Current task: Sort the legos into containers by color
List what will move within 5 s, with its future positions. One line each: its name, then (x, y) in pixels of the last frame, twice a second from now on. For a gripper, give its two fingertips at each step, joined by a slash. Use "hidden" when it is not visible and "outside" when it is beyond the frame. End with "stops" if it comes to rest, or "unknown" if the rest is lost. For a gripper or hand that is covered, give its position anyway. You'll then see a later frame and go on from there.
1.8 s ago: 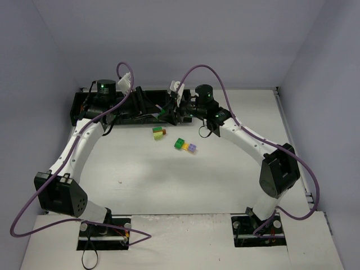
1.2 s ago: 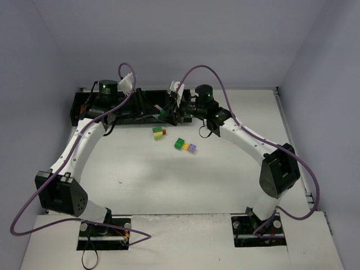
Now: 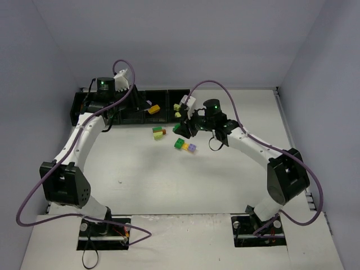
small green lego brick: (178, 129) (181, 131) (182, 131) (179, 123) (175, 126) (171, 129) (158, 126) (132, 115) (108, 107) stops
purple lego brick: (147, 104) (138, 111) (134, 109) (134, 109) hidden hidden hidden hidden (134, 109) stops
robot's left gripper: (144, 107)/(149, 106) (133, 107)/(139, 106) (129, 104)/(140, 102) (154, 107)/(166, 104) (165, 121)/(176, 119) (171, 129)/(177, 128) (170, 129)/(175, 128) (131, 112)/(136, 110) (104, 107)/(110, 105) (101, 106)/(113, 103) (107, 106)/(121, 101)
robot's right gripper: (175, 131)/(178, 126) (179, 133)/(182, 128) (180, 134)/(183, 128) (176, 126)/(178, 120) (172, 130)/(174, 123) (170, 132)/(171, 126) (168, 136)/(174, 119) (184, 125)/(200, 115) (189, 129)/(205, 124) (192, 137)/(205, 132) (186, 145)/(197, 140)

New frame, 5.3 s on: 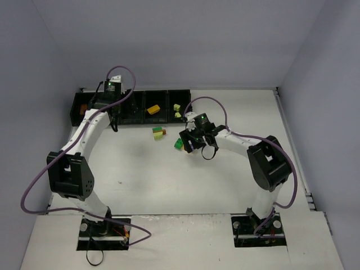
square green lego brick: (179, 143) (180, 142) (180, 141) (178, 141) (174, 132) (174, 131) (174, 130) (175, 130) (175, 129) stops
long yellow lego plate: (185, 147) (185, 147) (186, 146) (183, 147) (179, 138) stops
robot's left gripper: (121, 114)/(135, 110) (135, 135)/(150, 133) (134, 140)/(148, 138) (142, 138)/(156, 139) (152, 133)/(166, 133) (162, 130)/(173, 124) (169, 132)/(178, 126) (173, 131)/(177, 127) (173, 132)/(177, 129) stops
robot's right gripper: (186, 149)/(196, 142) (185, 150)/(196, 143) (185, 150)/(193, 144) (185, 151)/(189, 148) (179, 141)/(184, 137) stops

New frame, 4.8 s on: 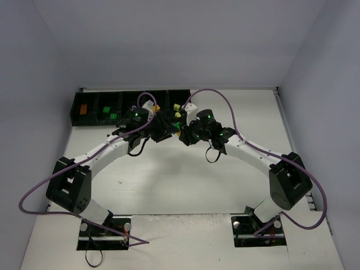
square green lego brick: (176, 127) (176, 127) (177, 127) (177, 126) (177, 126) (164, 121) (137, 111) (111, 103) (113, 108) stops
robot's left gripper: (172, 135)/(178, 130) (174, 132)/(178, 128) (174, 133)/(178, 129) (174, 132)/(179, 128) (176, 131)/(178, 128) (177, 128)/(178, 127) (144, 117)/(145, 116) (110, 106)/(112, 105) (106, 113)/(113, 105) (134, 110)/(144, 104) (164, 128)/(173, 126)

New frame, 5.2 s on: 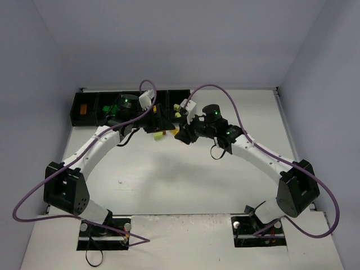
long yellow lego plate: (177, 133) (174, 134) (171, 134) (170, 134) (170, 133) (166, 133) (158, 132) (155, 109) (153, 102) (152, 100) hidden
purple lego brick: hidden hidden (176, 140) (176, 140) (176, 138) (177, 135) (180, 132) (183, 132) (185, 133) (183, 134) (181, 134)
robot's left gripper: (166, 129)/(174, 127) (171, 128)/(173, 128) (167, 129)/(169, 129) (167, 129)/(169, 129) (167, 128)/(169, 127) (166, 126)/(168, 126) (155, 128)/(158, 128) (152, 99)/(156, 98) (149, 101)/(161, 99) (155, 104)/(166, 101) (175, 127)/(184, 124)
robot's right gripper: (175, 136)/(179, 131) (172, 139)/(179, 130) (173, 139)/(180, 129) (173, 139)/(180, 130) (173, 141)/(180, 133) (175, 139)/(178, 135) (179, 135)/(183, 130) (182, 135)/(187, 130) (184, 137)/(188, 133) (182, 137)/(186, 133) (179, 138)/(182, 133)

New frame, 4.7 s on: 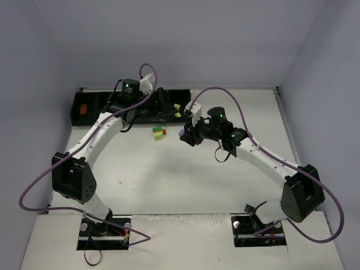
purple lego brick: (182, 133) (180, 134) (173, 131) (162, 126) (150, 116) (139, 103) (138, 105) hidden hidden (137, 104) (137, 104)
robot's left gripper: (166, 114)/(176, 111) (175, 132)/(184, 130) (180, 136)/(184, 135) (175, 134)/(178, 133) (130, 105)/(134, 103) (125, 104)/(136, 101) (125, 104)/(138, 101) (154, 128)/(166, 130) (156, 131)/(168, 134) (155, 142)/(167, 142) (153, 138)/(166, 139)
robot's right gripper: (181, 138)/(184, 133) (178, 137)/(182, 132) (178, 139)/(181, 134) (177, 141)/(185, 128) (180, 141)/(191, 129) (180, 143)/(191, 132) (175, 141)/(187, 135) (177, 142)/(190, 137) stops

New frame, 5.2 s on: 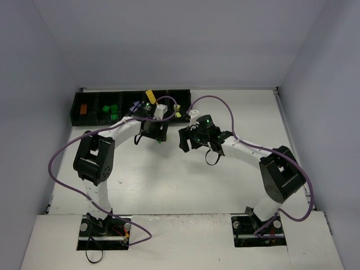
green, lime and brown lego stack: (161, 137) (161, 136) (161, 136) (161, 136) (161, 136) (163, 129) (166, 126) (168, 127) (171, 131) (172, 133) (172, 133)
robot's left gripper: (153, 137)/(165, 140) (156, 126)/(166, 134) (156, 132)/(165, 140) (157, 134)/(165, 141) (157, 134)/(165, 141) (156, 118)/(165, 128) (162, 119)/(170, 130) (165, 118)/(173, 129) (167, 121)/(174, 132) stops
robot's right gripper: (181, 146)/(193, 139) (182, 146)/(194, 139) (182, 146)/(194, 139) (182, 146)/(193, 139) (183, 144)/(192, 139) (174, 115)/(182, 114) (168, 120)/(176, 119) (168, 123)/(171, 123) (171, 125)/(175, 125) (173, 127)/(176, 127) (173, 128)/(176, 128)

